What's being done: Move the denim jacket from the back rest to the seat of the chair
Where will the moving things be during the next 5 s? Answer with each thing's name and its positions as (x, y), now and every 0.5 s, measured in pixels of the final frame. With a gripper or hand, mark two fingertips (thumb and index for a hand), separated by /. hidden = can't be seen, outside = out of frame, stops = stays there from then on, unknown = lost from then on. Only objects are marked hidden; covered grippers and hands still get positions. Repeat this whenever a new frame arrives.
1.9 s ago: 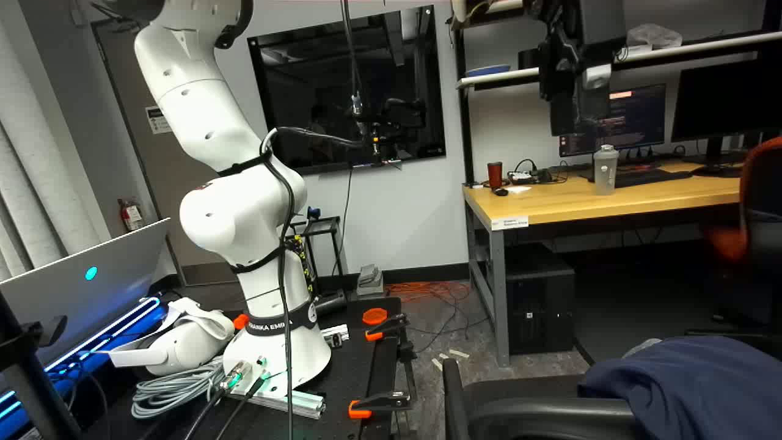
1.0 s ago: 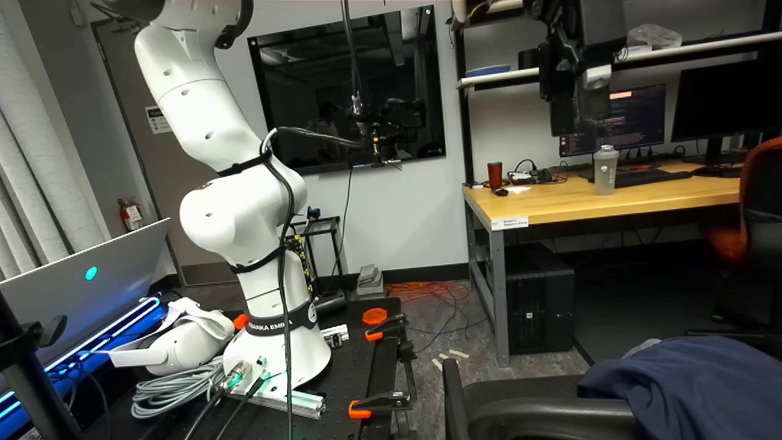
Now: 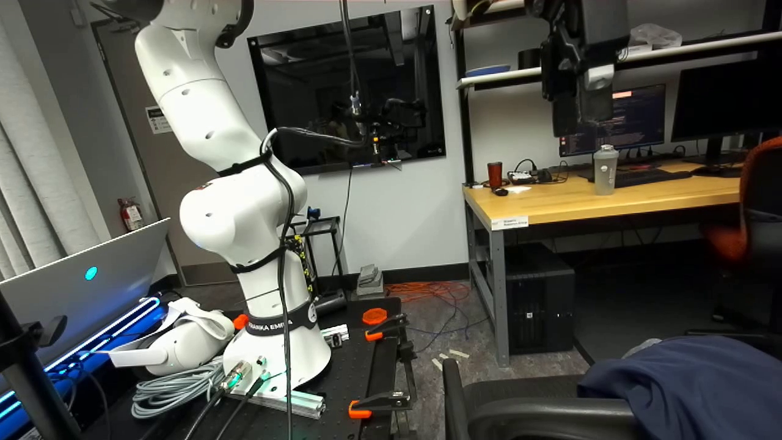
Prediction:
gripper: (597, 121)/(568, 136) (600, 170)/(573, 171) (633, 222)/(615, 208) (635, 238)/(625, 219) (618, 279)/(624, 258) (637, 328)/(663, 303) (698, 326)/(735, 296) (656, 353)/(698, 330) (617, 373)/(652, 354) (606, 399)/(630, 385) (638, 402)/(645, 397)

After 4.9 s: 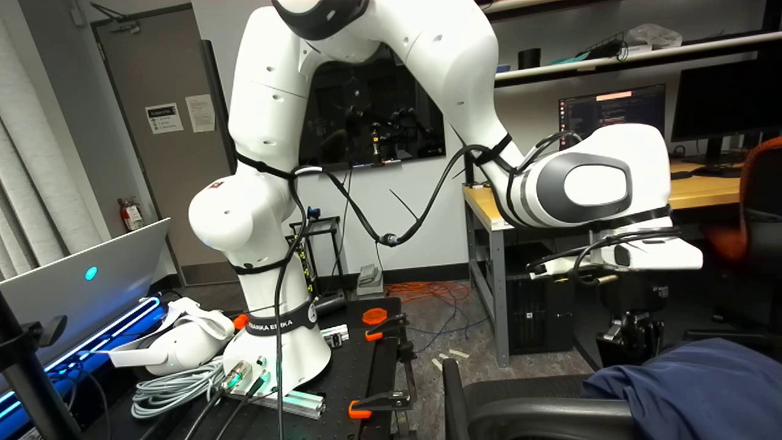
denim jacket with navy lining: (703, 396) (694, 376) (685, 355) (679, 338) (670, 325) (653, 324) (649, 337) (672, 379) (679, 392) stops
white VR controller: hidden hidden hidden hidden (30, 218) (82, 214) (95, 241) hidden hidden hidden hidden
human hand: outside outside outside outside (27, 212)/(67, 206) (76, 211)/(122, 201) (88, 243)/(136, 230) outside outside outside outside
gripper: (628, 405)/(640, 397) (671, 358)/(673, 357) (626, 265)/(626, 264) (582, 239)/(581, 237) (588, 201)/(586, 201) (549, 178)/(546, 179) (538, 181)/(535, 182) (562, 199)/(544, 203) (609, 206)/(567, 207) (687, 228)/(638, 220) (684, 276)/(659, 253)

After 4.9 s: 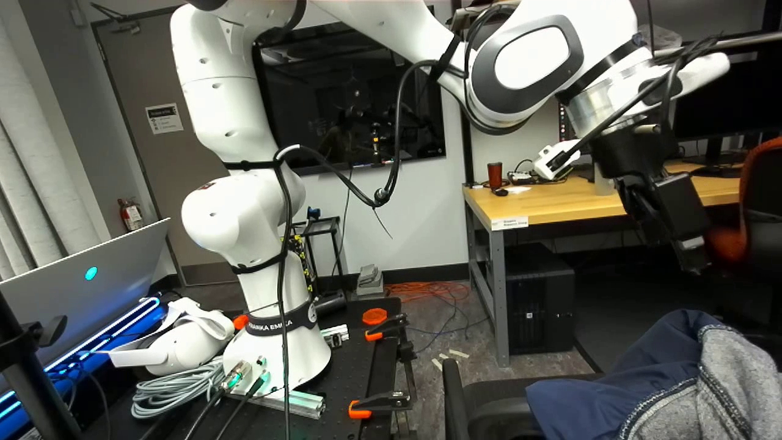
denim jacket with navy lining: (679, 392) (679, 393) (679, 393) (679, 394) (682, 392) (686, 369) (674, 339) (648, 321) (614, 323) (573, 342) (551, 340)
white VR controller: hidden hidden hidden hidden hidden hidden hidden (35, 280) (42, 288) (55, 302) hidden
human hand: outside outside outside outside outside outside outside (44, 259)/(84, 265) (54, 267)/(92, 273) (72, 283)/(107, 288) outside
gripper: (698, 265)/(661, 245) (653, 291)/(660, 264) (649, 334)/(688, 304) (715, 381)/(755, 354) outside (770, 289)/(771, 287) (643, 233)/(642, 232) (606, 217)/(604, 216) (569, 213)/(567, 213) (536, 221)/(534, 221) (547, 233)/(544, 233)

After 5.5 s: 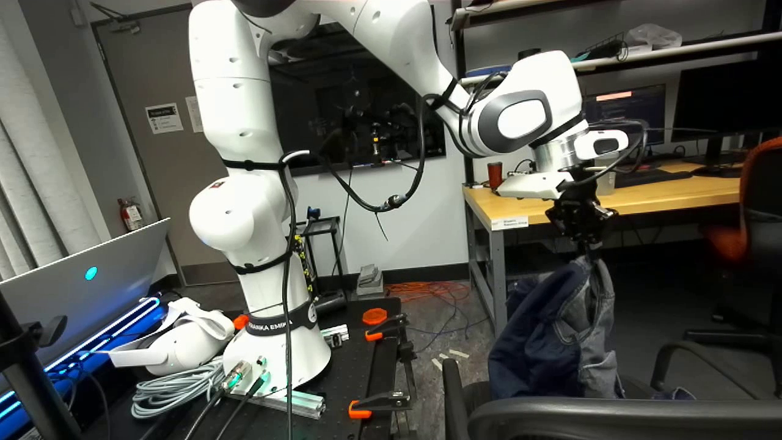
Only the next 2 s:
denim jacket with navy lining: (556, 347) (556, 378) stops
gripper: (594, 259)/(586, 257) (627, 270)/(591, 262) (647, 277)/(599, 264) (655, 281)/(606, 267) (655, 281)/(606, 267)

